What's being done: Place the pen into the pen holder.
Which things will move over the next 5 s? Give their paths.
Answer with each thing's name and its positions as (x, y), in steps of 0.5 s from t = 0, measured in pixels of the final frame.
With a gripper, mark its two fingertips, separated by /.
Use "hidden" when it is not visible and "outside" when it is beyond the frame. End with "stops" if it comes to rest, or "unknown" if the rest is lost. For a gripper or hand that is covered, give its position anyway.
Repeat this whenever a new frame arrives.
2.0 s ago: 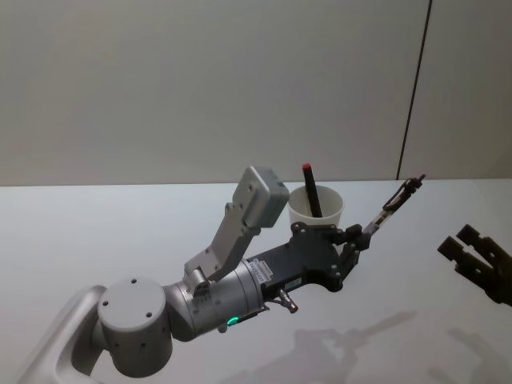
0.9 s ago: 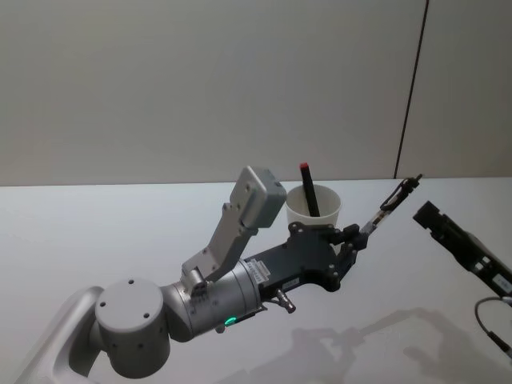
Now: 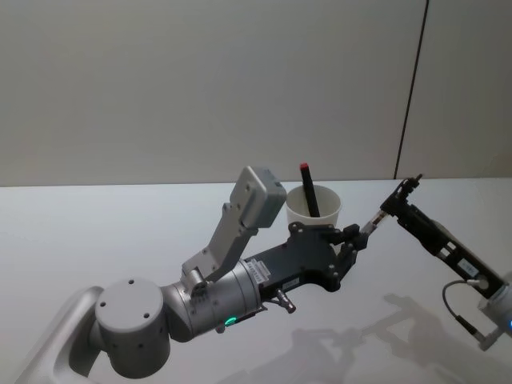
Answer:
black retractable pen: (382, 218) (382, 218) (382, 218) (383, 219) (382, 219) (383, 221) (385, 221) (393, 205) (401, 183) (397, 167) (388, 154)
robot's left gripper: (356, 233)/(362, 239) (356, 233)/(362, 240) (356, 233)/(362, 239) (356, 233)/(362, 240) (356, 233)/(362, 239) (352, 225)/(371, 246) (344, 217)/(380, 256) stops
robot's right gripper: (387, 202)/(394, 198) (376, 200)/(384, 196) (376, 199)/(380, 195) (385, 200)/(386, 198) (388, 199)/(389, 198) (390, 199)/(390, 198) (390, 199)/(391, 198) (395, 186)/(398, 184) (402, 163)/(405, 161) (405, 143)/(408, 141) (395, 129)/(398, 127)

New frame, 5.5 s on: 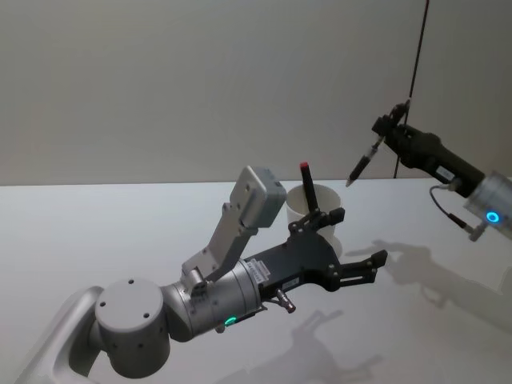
black retractable pen: (379, 142) (361, 147) (343, 151) (331, 192) (324, 213) stops
robot's right gripper: (379, 124)/(383, 122) (357, 128)/(361, 127) (341, 132)/(345, 130) (327, 138)/(337, 134) (323, 140)/(343, 131) (331, 136)/(355, 125) (347, 139)/(373, 127) (379, 148)/(410, 134) (415, 168)/(452, 153) (434, 188)/(474, 173) (440, 195)/(481, 180)

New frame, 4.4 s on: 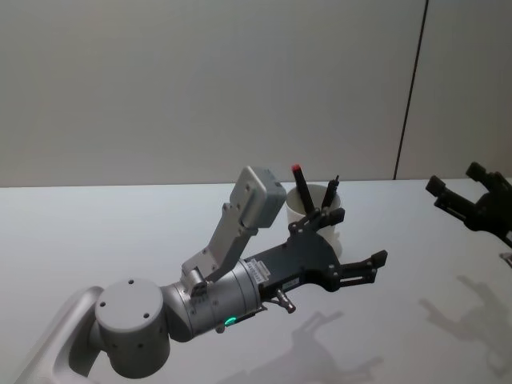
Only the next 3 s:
robot's left gripper: (342, 216)/(381, 257) (342, 216)/(381, 257) (328, 212)/(369, 251) (291, 202)/(335, 237) (253, 193)/(300, 223) (216, 186)/(266, 212) (211, 185)/(262, 210)
robot's right gripper: (432, 184)/(471, 169) (439, 194)/(480, 180) (426, 204)/(470, 189) (401, 223)/(451, 206) (393, 229)/(446, 212) stops

